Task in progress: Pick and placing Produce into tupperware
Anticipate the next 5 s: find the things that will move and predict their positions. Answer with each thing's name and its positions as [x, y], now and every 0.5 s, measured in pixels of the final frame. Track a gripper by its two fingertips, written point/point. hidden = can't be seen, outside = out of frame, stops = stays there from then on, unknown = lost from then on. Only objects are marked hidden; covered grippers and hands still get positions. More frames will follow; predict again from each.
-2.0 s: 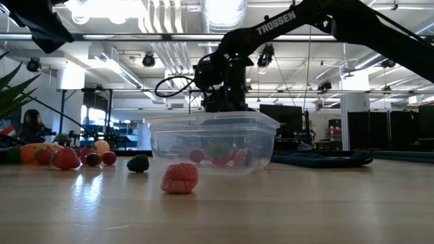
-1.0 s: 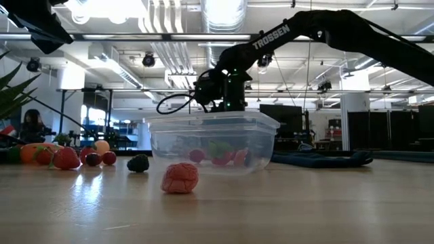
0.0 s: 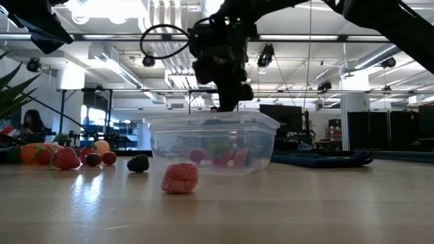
pink raspberry: [180, 178] [180, 178] [180, 178] [180, 178] [180, 178] [180, 178] [181, 177] [183, 179] [187, 178] [186, 178] [172, 132]
clear plastic tupperware: [212, 142] [212, 142] [212, 142] [212, 142] [212, 142] [203, 141] [206, 142] [209, 142] [204, 142] [200, 142] [200, 142]
robot's right gripper: [224, 114]/[226, 116] [228, 124]/[229, 126] [201, 106]/[208, 113] [178, 108]/[182, 113] [178, 149]/[187, 151] [175, 197]/[189, 188] [172, 175]/[184, 172] [179, 177]/[189, 174] [183, 186]/[193, 180] [184, 188]/[194, 182] [166, 135]/[175, 137]

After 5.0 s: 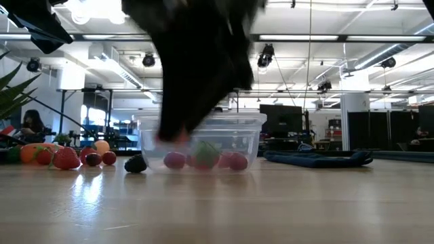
pink raspberry: [172, 132] [197, 124] [209, 142] [221, 160] stops
robot's left gripper: [71, 46]/[71, 46] [71, 46]/[71, 46] [71, 46]/[71, 46] [82, 35]/[82, 35] [98, 47]/[98, 47] [101, 88]/[101, 88] [121, 114]/[121, 114] [120, 127]/[120, 127] [97, 127]/[97, 127] [107, 121]/[107, 121] [117, 126]/[100, 119]
robot's right gripper: [166, 135]/[175, 137] [193, 116]/[201, 116] [181, 111]/[199, 113] [189, 60]/[204, 68] outside/[258, 6] outside outside outside outside outside outside

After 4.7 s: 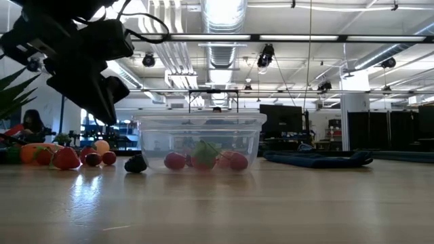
blackberry: [136, 163] [136, 163] [136, 163] [136, 163] [133, 160] [128, 145] [148, 150] [169, 154] [186, 157] stops
robot's left gripper: [113, 124]/[108, 122] [123, 130]/[107, 124] [141, 154]/[132, 153] [139, 178]/[131, 180] [145, 176]/[141, 178] [122, 132]/[119, 132] [175, 97]/[174, 93] [145, 106]/[133, 105] [83, 116]/[67, 112] [78, 139]/[60, 138] [79, 154]/[56, 155]

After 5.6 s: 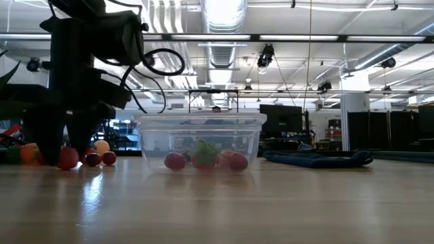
red strawberry: [66, 159] [66, 159] [76, 133] [111, 91] [154, 122] [197, 152] [200, 155] stops
robot's left gripper: [79, 166]/[53, 171] [79, 172]/[57, 177] [84, 162]/[73, 164] [138, 46]/[131, 41] [194, 98]/[187, 98] [183, 104]/[167, 106] [97, 83]/[86, 81] [44, 133]/[25, 136] [50, 130]/[47, 133] [55, 132]/[44, 133] [77, 141]/[73, 142]

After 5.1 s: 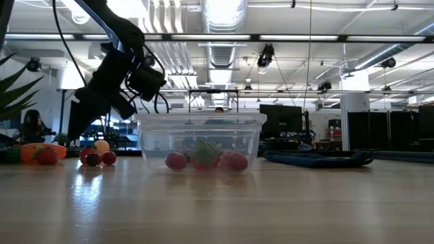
orange toy carrot: [35, 154] [33, 154] [31, 154] [32, 154] [57, 143] [136, 101] [199, 95] [197, 118] [195, 140] [193, 153] [193, 153]
robot's left gripper: [76, 142]/[72, 143] [52, 152]/[45, 152] [37, 160]/[27, 160] [41, 162]/[32, 164] [59, 157]/[54, 159] [156, 95]/[157, 88] [208, 111]/[209, 103] [208, 130]/[211, 122] [152, 100]/[163, 97] [109, 121]/[119, 124] [102, 134]/[113, 137]

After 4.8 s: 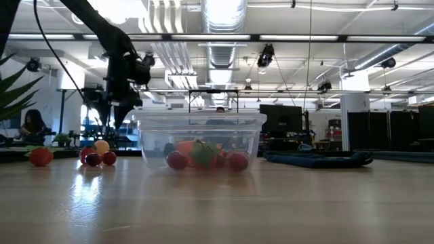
peach-colored round fruit: [101, 148] [101, 148] [101, 148] [105, 148] [107, 149] [108, 149] [107, 148] [117, 133] [157, 84] [179, 58] [179, 124]
robot's left gripper: [106, 125]/[118, 128] [102, 139]/[112, 143] [100, 130]/[108, 136] [99, 141]/[106, 146] [101, 145]/[109, 151] [106, 147]/[114, 153] [104, 147]/[111, 153] [113, 136]/[121, 141] [160, 93]/[164, 87] [187, 70]/[184, 56] [192, 113]/[192, 100]

